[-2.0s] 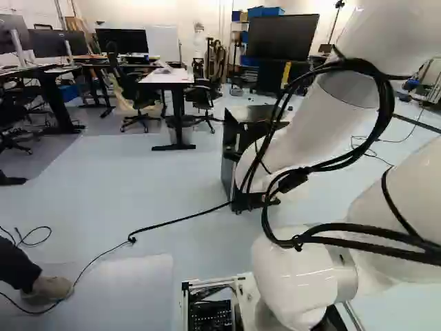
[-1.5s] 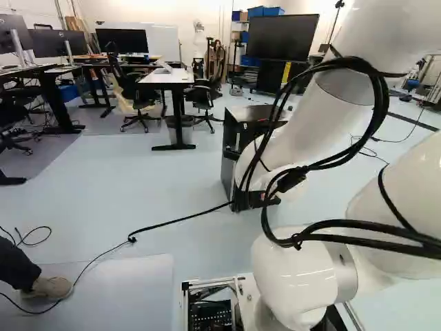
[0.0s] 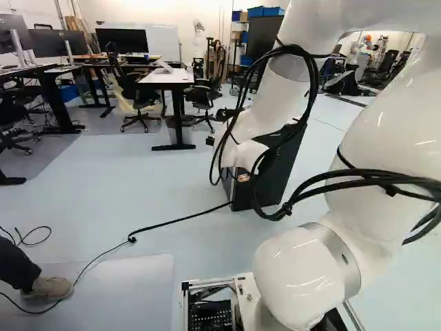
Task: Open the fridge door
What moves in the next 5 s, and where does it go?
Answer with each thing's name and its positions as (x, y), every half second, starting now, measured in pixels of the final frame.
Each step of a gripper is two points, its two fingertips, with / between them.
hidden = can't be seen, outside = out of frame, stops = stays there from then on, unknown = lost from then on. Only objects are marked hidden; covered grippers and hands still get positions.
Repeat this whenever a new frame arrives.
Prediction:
robot gripper: (256, 146)/(238, 146) (247, 141)/(230, 141) (243, 137)/(229, 139) (245, 134)/(232, 137) (247, 134)/(235, 137) (248, 134)/(238, 137) (250, 134)/(239, 136) (250, 134)/(240, 135) stops

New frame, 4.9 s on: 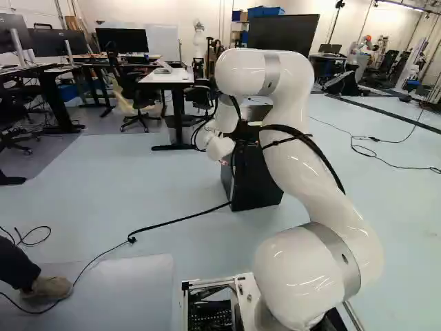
black mini fridge door: (265, 167) (265, 167) (269, 173) (273, 178) (276, 180) (280, 183) (284, 184) (284, 184) (284, 184) (285, 184) (292, 186)
robot gripper: (252, 134)/(243, 133) (253, 135)/(245, 134) (259, 142)/(252, 141) (265, 150)/(258, 148) (271, 159)/(264, 158) (275, 163)/(268, 163) (276, 163)/(269, 163) (277, 160)/(271, 159) (281, 154)/(275, 153) (287, 152)/(280, 151) (298, 151)/(291, 150)

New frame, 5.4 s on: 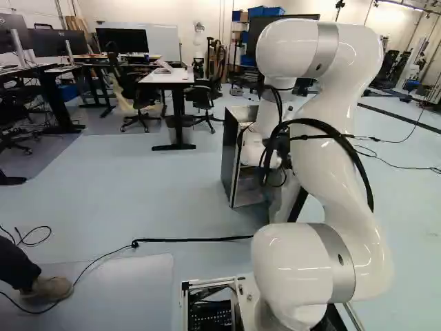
black mini fridge door: (298, 188) (304, 188) (310, 188) (316, 186) (316, 186) (316, 186) (314, 187) (314, 187) (320, 185) (325, 183) (327, 182)
long black cable: (135, 243) (138, 249) (141, 254) (145, 274) (146, 277) (146, 277) (146, 276) (147, 275) (155, 275) (163, 276) (170, 277)
robot gripper: (307, 150)/(300, 149) (318, 150)/(311, 149) (328, 150)/(321, 149) (339, 148)/(332, 147) (338, 149)/(331, 148) (337, 150)/(330, 149) (335, 151)/(328, 150) (336, 151)/(329, 150) (343, 148)/(336, 147) (349, 146)/(342, 145) (351, 145)/(344, 144)

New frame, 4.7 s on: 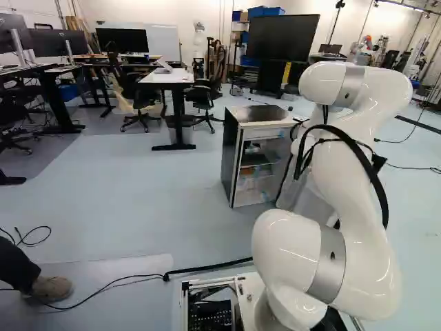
long black cable: (166, 277) (172, 277) stops
robot gripper: (351, 146)/(344, 144) (352, 145)/(345, 144) (349, 146)/(342, 145) (343, 148)/(336, 146) (334, 150)/(327, 148) (328, 150)/(321, 149) (327, 150)/(320, 149) (322, 150)/(314, 148) (312, 148)/(302, 147) (302, 149)/(289, 149) (295, 154)/(279, 154)

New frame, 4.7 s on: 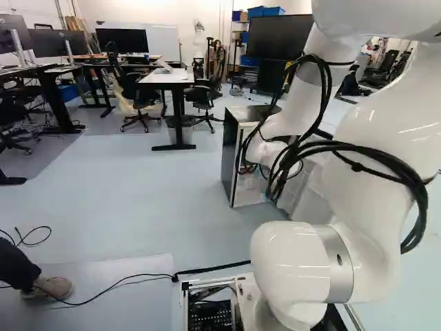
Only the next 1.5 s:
robot gripper: (298, 150)/(284, 150) (293, 157)/(276, 157) (287, 164)/(268, 163) (283, 169)/(262, 169)

